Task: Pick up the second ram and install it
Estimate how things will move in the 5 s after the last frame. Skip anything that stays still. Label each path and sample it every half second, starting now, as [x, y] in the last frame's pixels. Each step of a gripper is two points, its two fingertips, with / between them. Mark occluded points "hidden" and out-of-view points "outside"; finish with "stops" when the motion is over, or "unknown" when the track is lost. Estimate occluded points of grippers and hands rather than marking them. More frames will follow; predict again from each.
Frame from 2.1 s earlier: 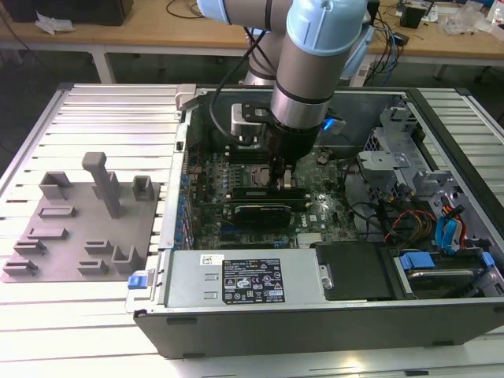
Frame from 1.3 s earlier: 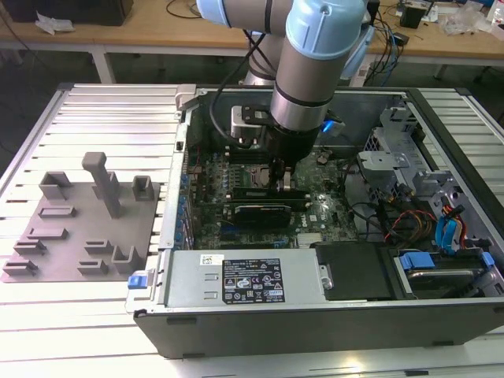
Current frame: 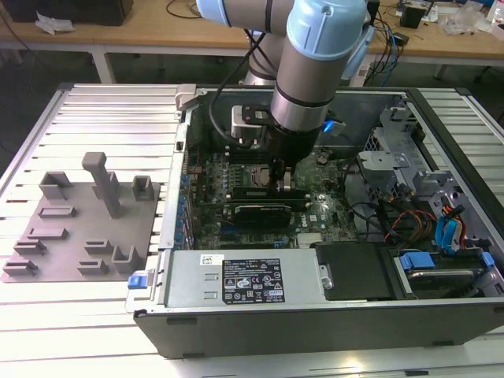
gripper: [271, 198]/[271, 198] [271, 198]/[271, 199] [271, 199]/[271, 199] [271, 198]/[271, 199] [271, 199]/[271, 200] [271, 196]/[271, 200] [273, 181]/[273, 181] [273, 180]/[273, 180] [280, 180]/[280, 180] [295, 182]/[295, 182] [299, 190]/[299, 190]

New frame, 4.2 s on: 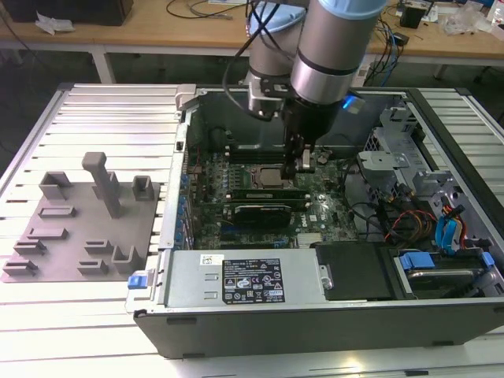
gripper: [287, 180]/[287, 180] [298, 185]/[298, 185] [299, 193]/[299, 193] [299, 194]/[299, 194] [293, 191]/[293, 191] [275, 192]/[275, 192] [251, 192]/[251, 192] [238, 194]/[238, 194] [238, 195]/[238, 195] [243, 189]/[243, 189] [263, 188]/[263, 188]

